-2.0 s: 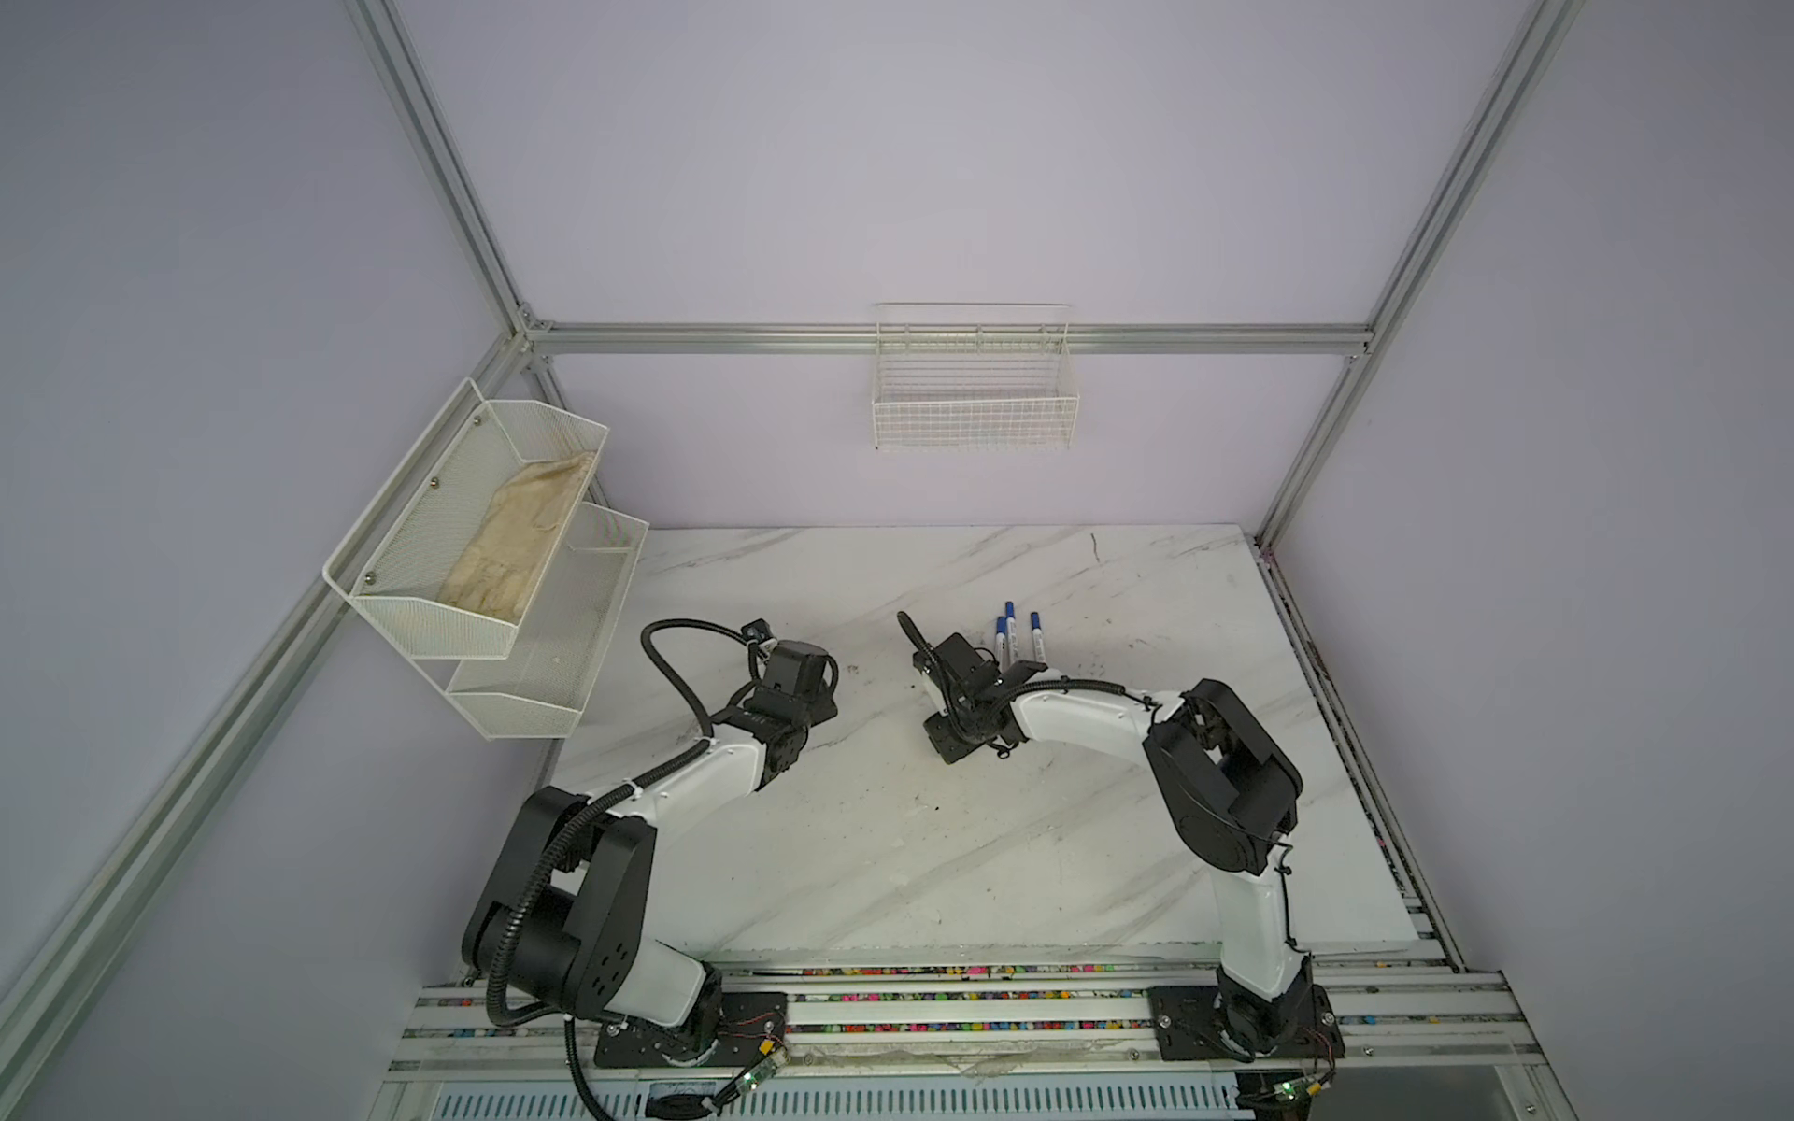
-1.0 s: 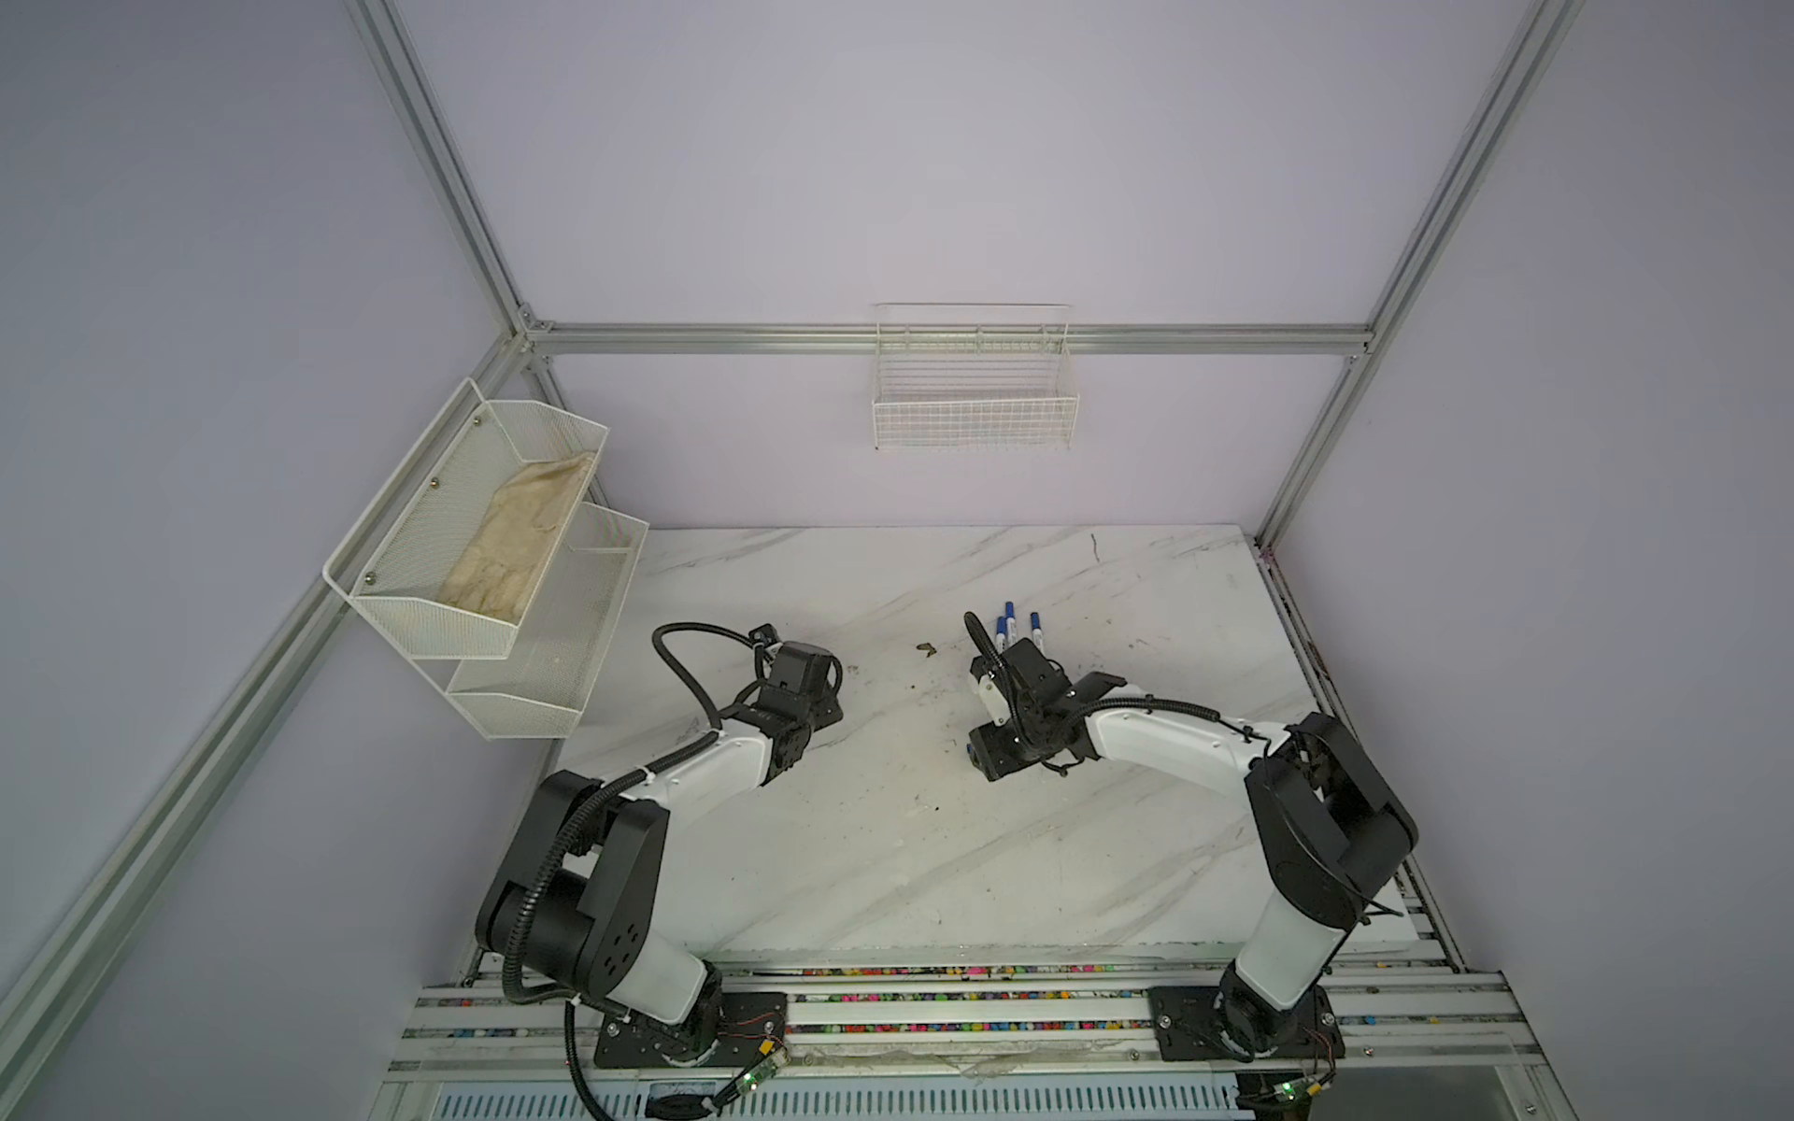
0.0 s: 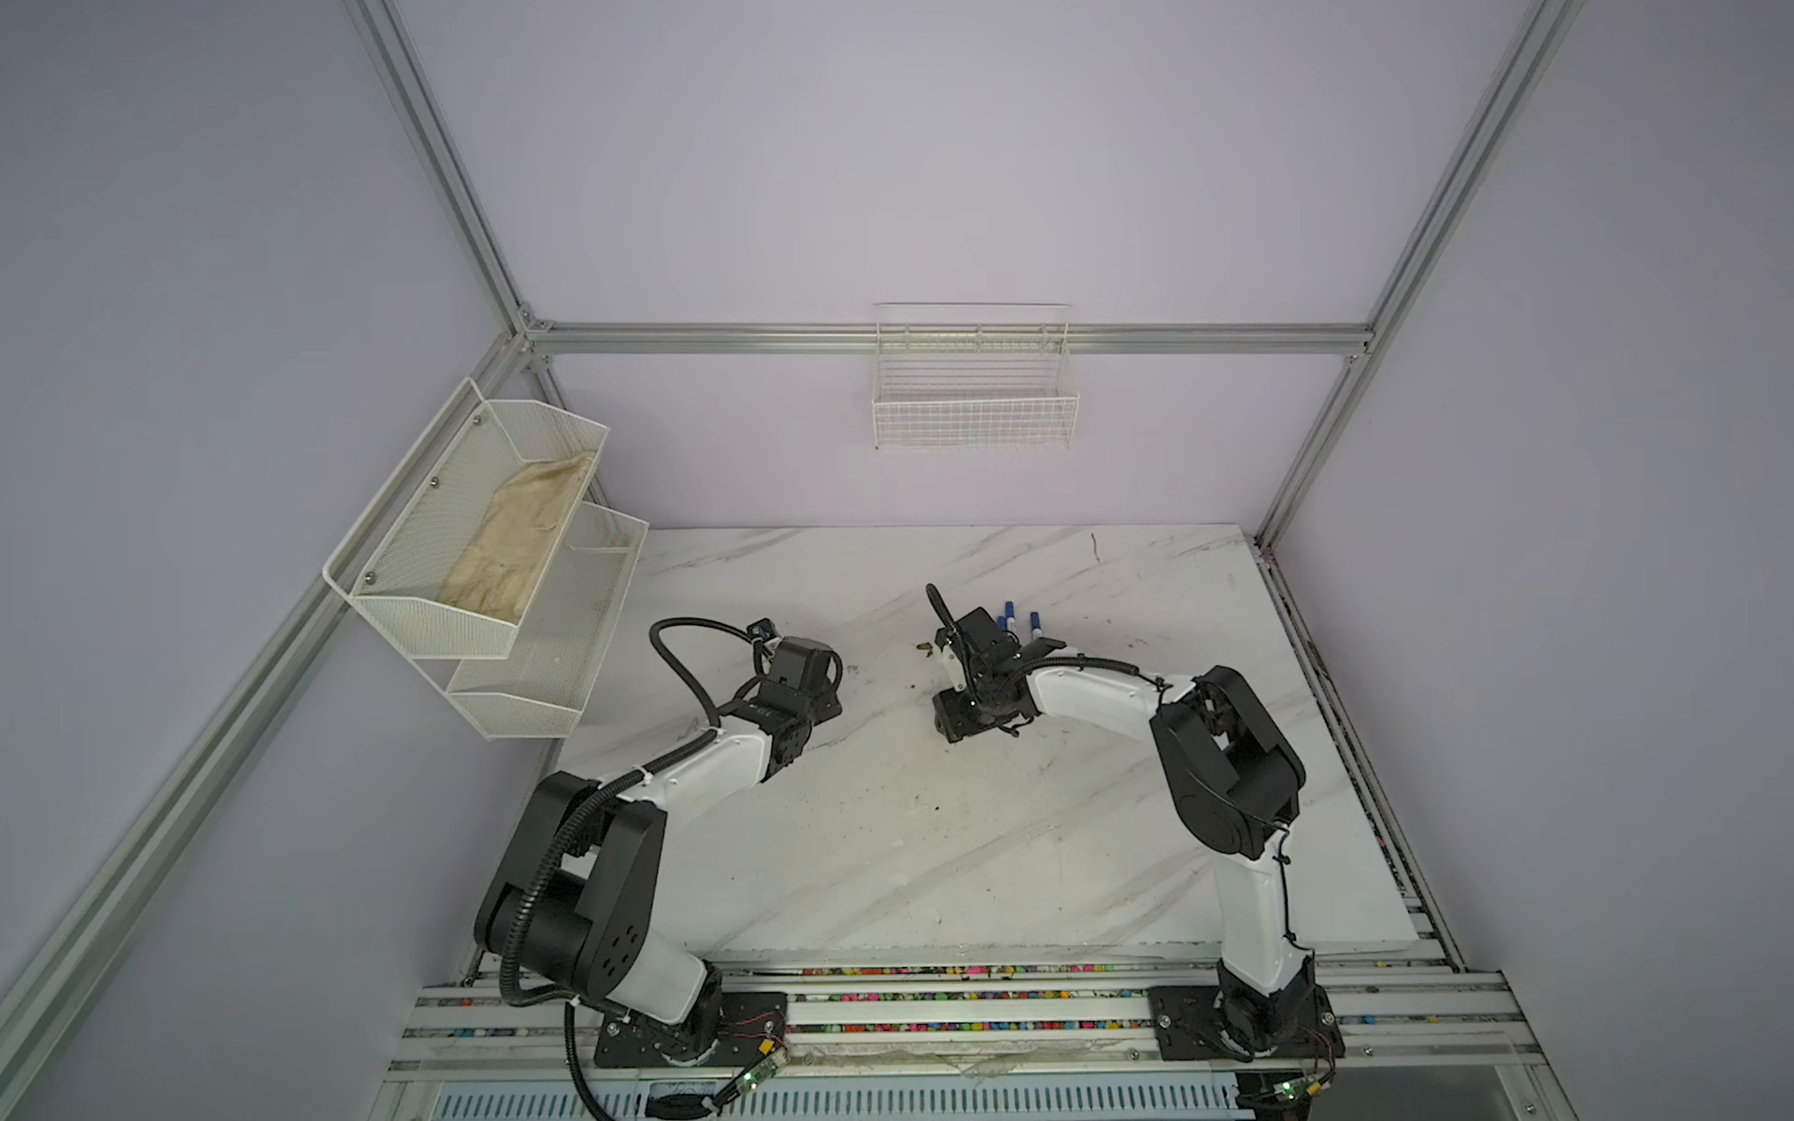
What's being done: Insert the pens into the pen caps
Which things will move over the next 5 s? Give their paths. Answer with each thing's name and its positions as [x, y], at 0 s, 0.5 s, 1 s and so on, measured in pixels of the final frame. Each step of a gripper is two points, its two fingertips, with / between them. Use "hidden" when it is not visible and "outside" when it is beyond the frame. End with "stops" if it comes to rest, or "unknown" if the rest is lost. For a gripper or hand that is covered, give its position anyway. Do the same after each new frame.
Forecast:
robot's right gripper: [938, 726]/[968, 717] [936, 704]/[966, 695] [911, 656]/[942, 648] [900, 642]/[929, 632] [928, 666]/[956, 655] [946, 684]/[977, 675] [969, 733]/[999, 725] [973, 729]/[1002, 723] [996, 724]/[1026, 720] [1007, 729]/[1037, 726] [1020, 736]/[1041, 735]

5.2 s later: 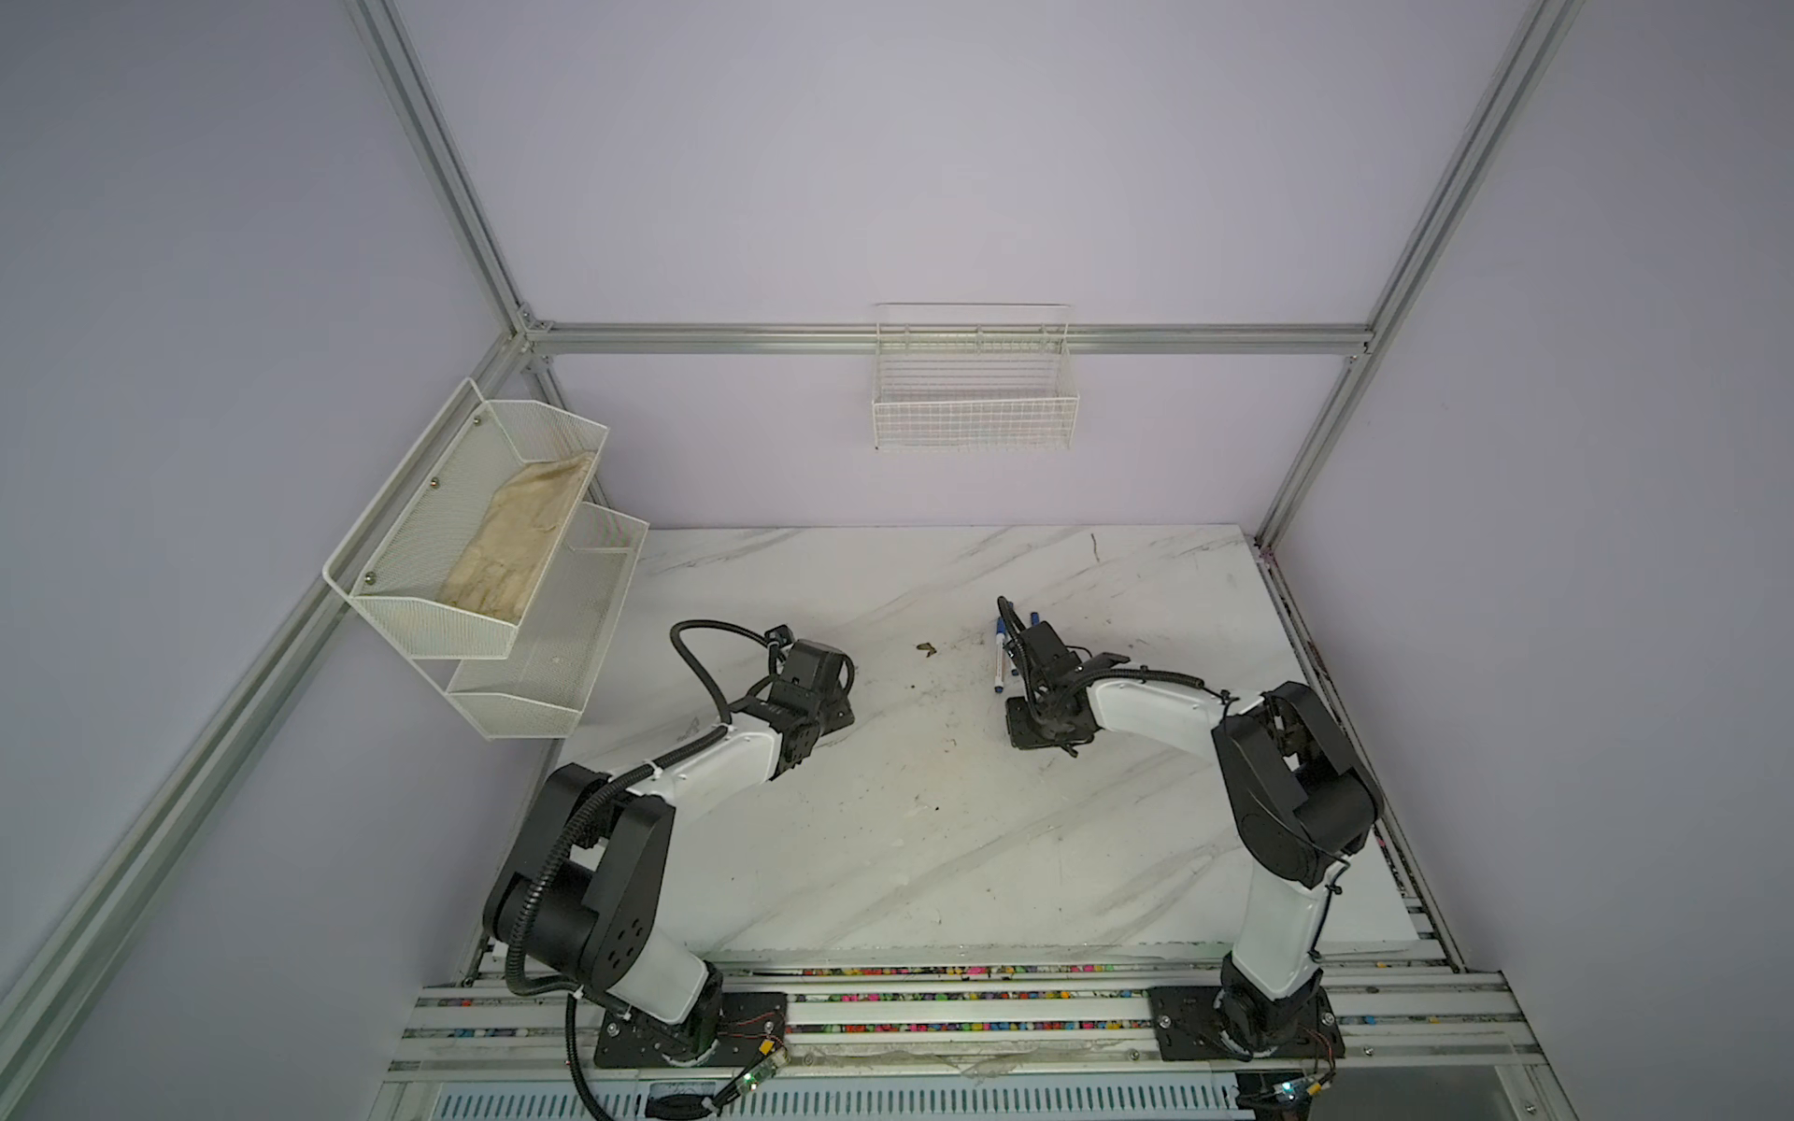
robot's left gripper: [818, 705]/[823, 703] [912, 684]/[917, 683] [991, 695]/[996, 698] [989, 689]/[994, 692] [989, 688]/[993, 691] [988, 689]/[993, 691] [989, 687]/[993, 689] [989, 687]/[993, 689] [989, 685]/[993, 687] [999, 677]/[1003, 680] [1008, 665]/[1012, 668]
robot's right gripper: [1022, 734]/[1035, 732] [1019, 653]/[1026, 653] [989, 601]/[995, 600] [995, 598]/[1001, 597] [995, 598]/[1001, 597] [993, 600]/[999, 599] [993, 595]/[999, 594] [990, 594]/[996, 594] [987, 598]/[993, 597] [995, 605]/[1000, 603] [1002, 599]/[1007, 597]

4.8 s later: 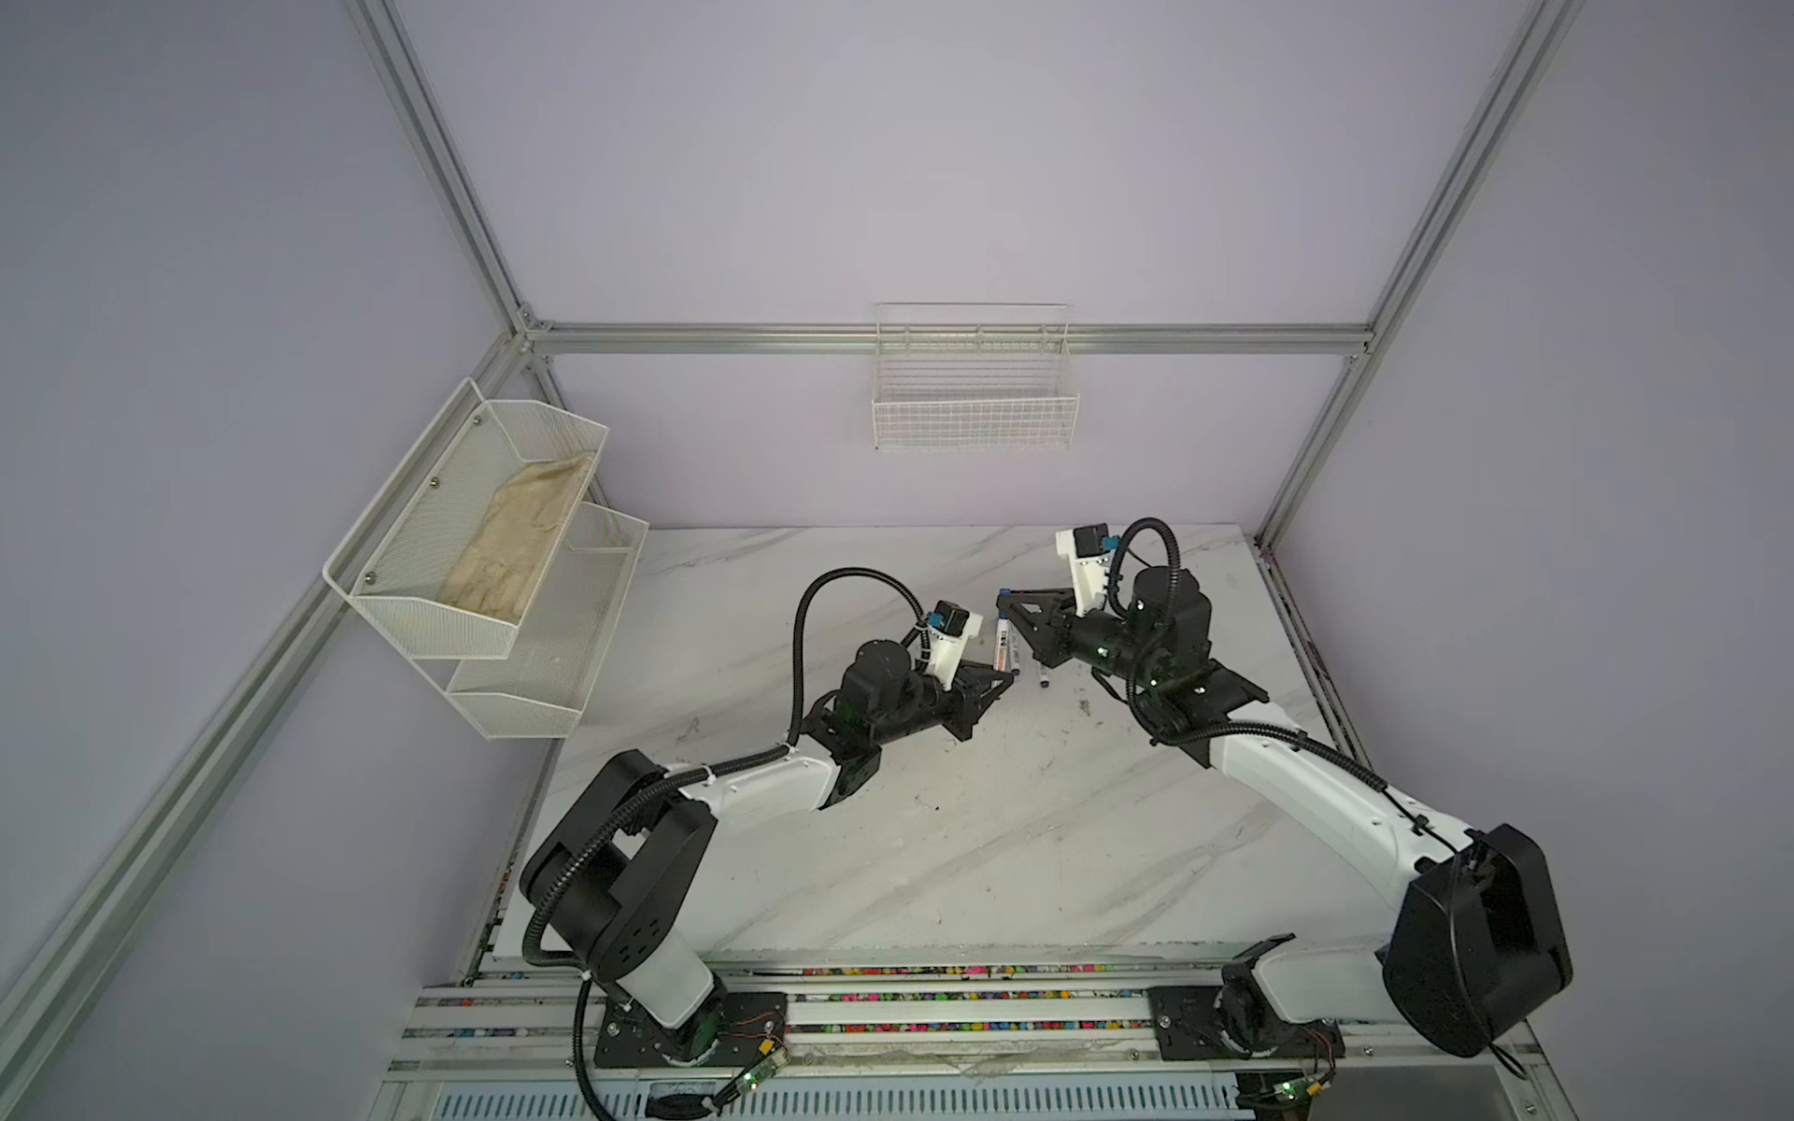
robot's left gripper: [1004, 672]/[1008, 675] [1010, 662]/[1014, 665] [1006, 655]/[1010, 659] [992, 636]/[997, 639] [997, 642]/[1002, 645] [995, 647]/[1000, 650] [990, 652]/[995, 656] [997, 657]/[1001, 660] [984, 664]/[988, 667] [974, 677]/[978, 680] [981, 680]/[985, 684]
robot's right gripper: [997, 603]/[1002, 601] [1004, 602]/[1009, 599] [1005, 601]/[1010, 598] [1007, 602]/[1027, 594] [998, 568]/[1017, 561] [988, 574]/[996, 571] [987, 588]/[992, 586] [986, 584]/[991, 582] [988, 592]/[993, 590] [985, 610]/[989, 609] [983, 610]/[988, 608]

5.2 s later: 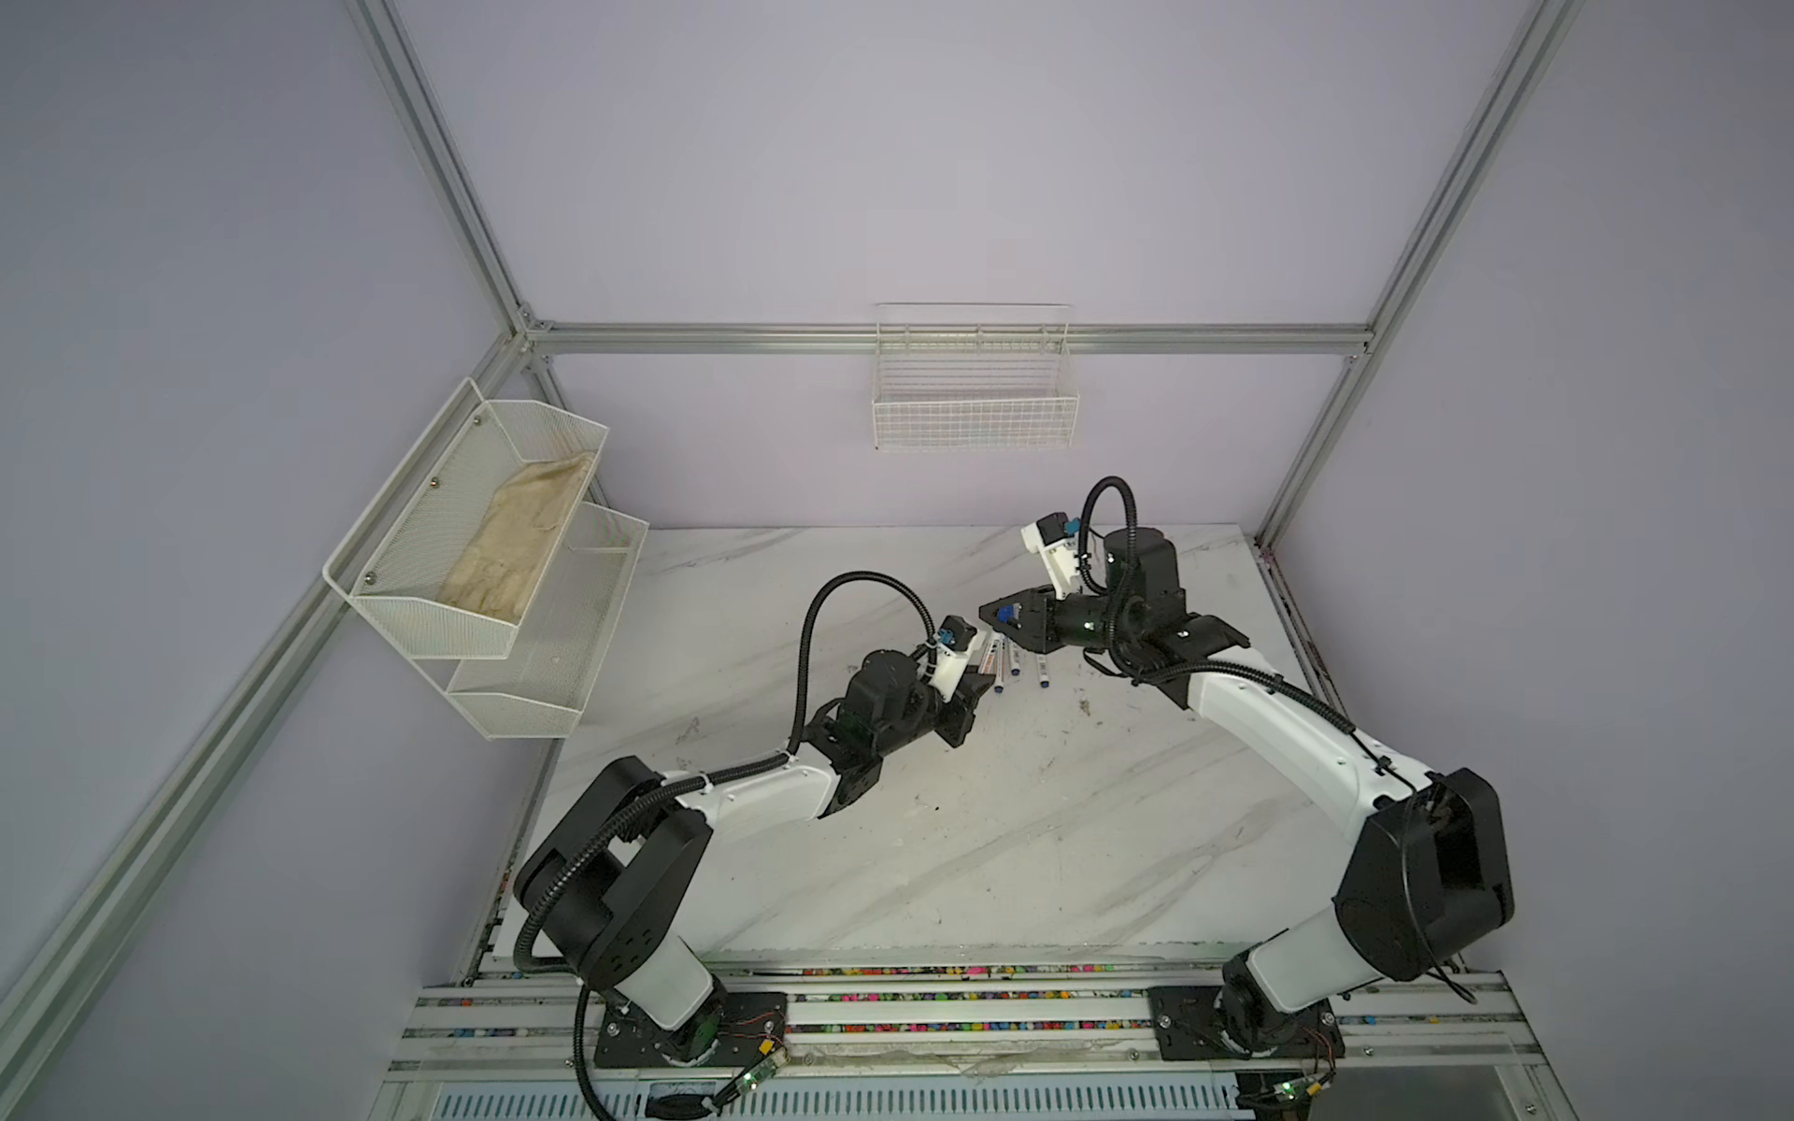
robot's right gripper: [978, 614]/[987, 612] [973, 621]/[983, 618] [984, 600]/[996, 596] [985, 607]/[991, 605] [971, 610]/[977, 609] [963, 606]/[969, 603] [975, 601]/[980, 599] [976, 610]/[982, 609] [983, 634]/[1014, 633] [1056, 570]/[1094, 586] [1053, 592]/[1088, 611]

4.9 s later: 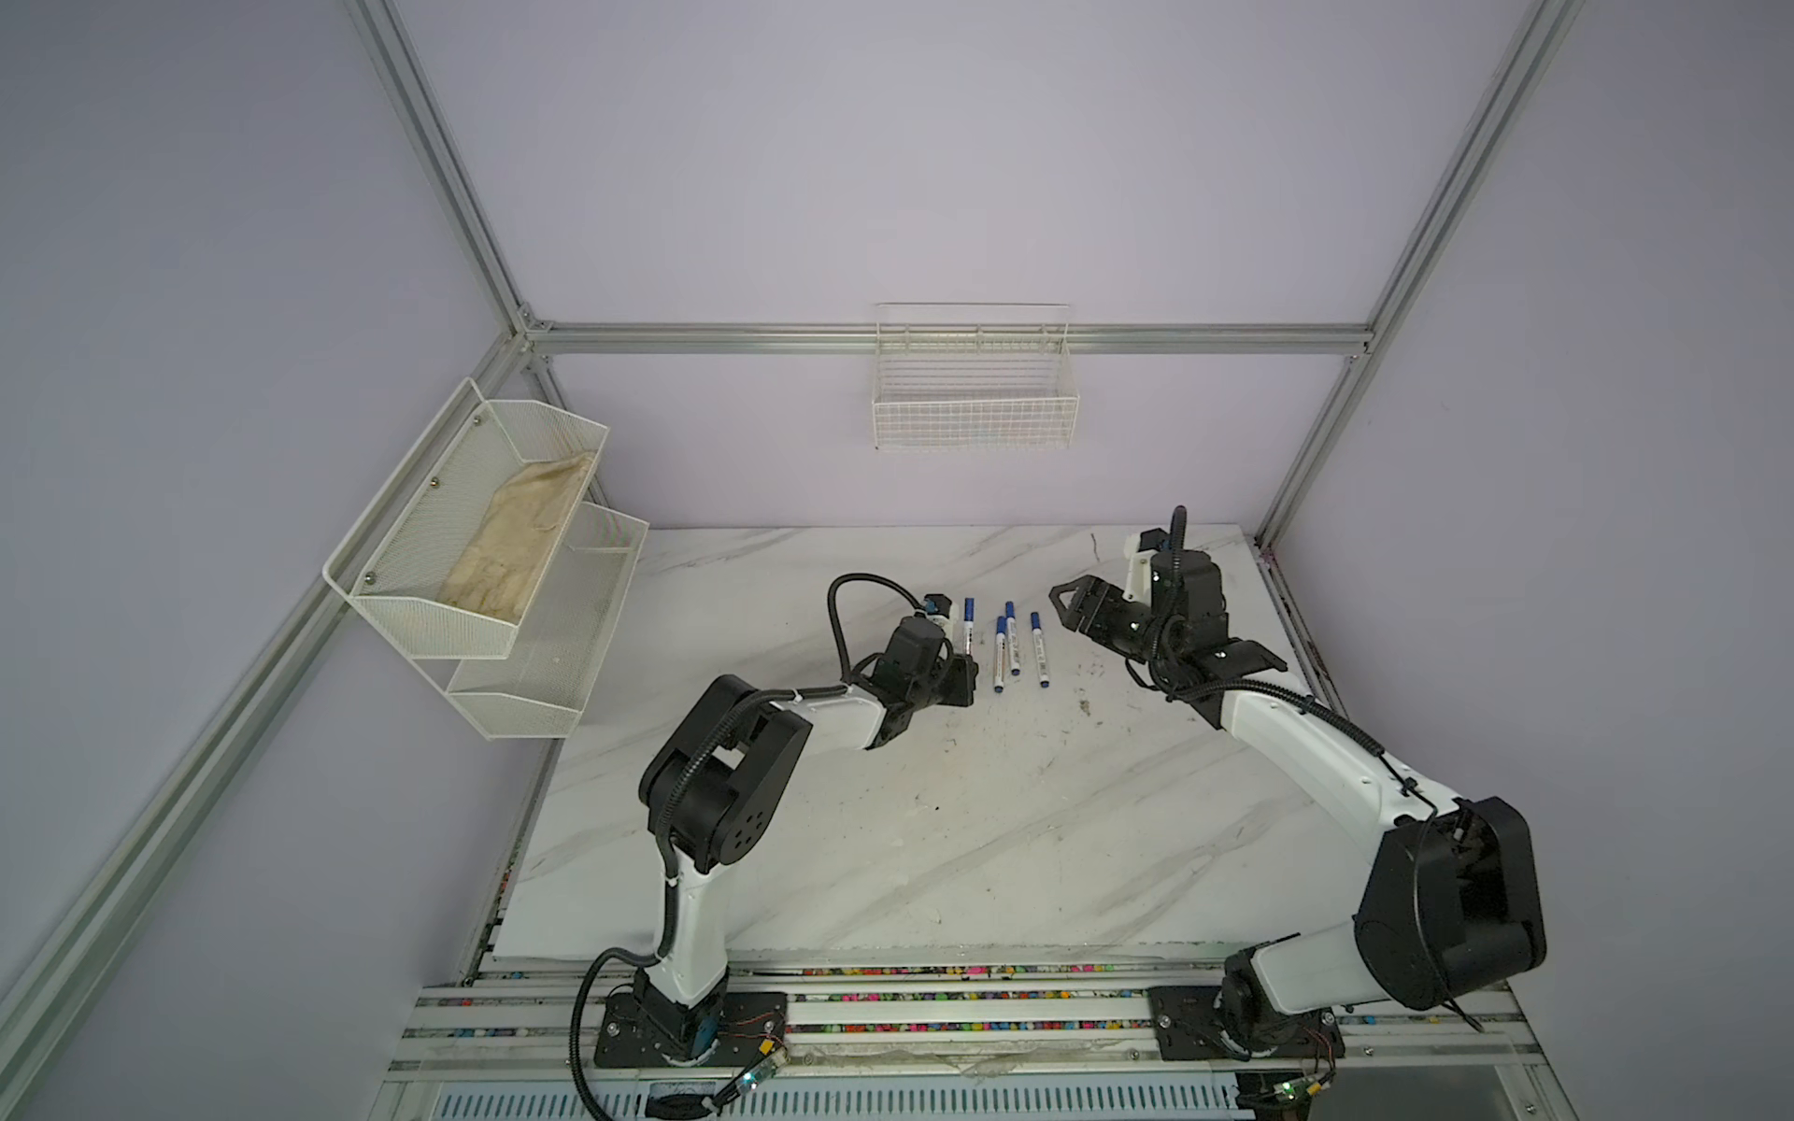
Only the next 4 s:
robot's left gripper: [972, 669]/[976, 670] [976, 683]/[981, 683] [976, 681]/[989, 679] [967, 673]/[984, 671] [888, 643]/[913, 643] [674, 671]/[744, 652] [673, 690]/[740, 678] [680, 690]/[748, 683] unknown
robot's right gripper: [1053, 592]/[1088, 611] [1057, 594]/[1092, 612] [1059, 595]/[1093, 612] [1076, 592]/[1113, 611] [1167, 628]/[1217, 652] [1152, 649]/[1209, 665] [1151, 639]/[1217, 652] [1148, 639]/[1214, 651] unknown

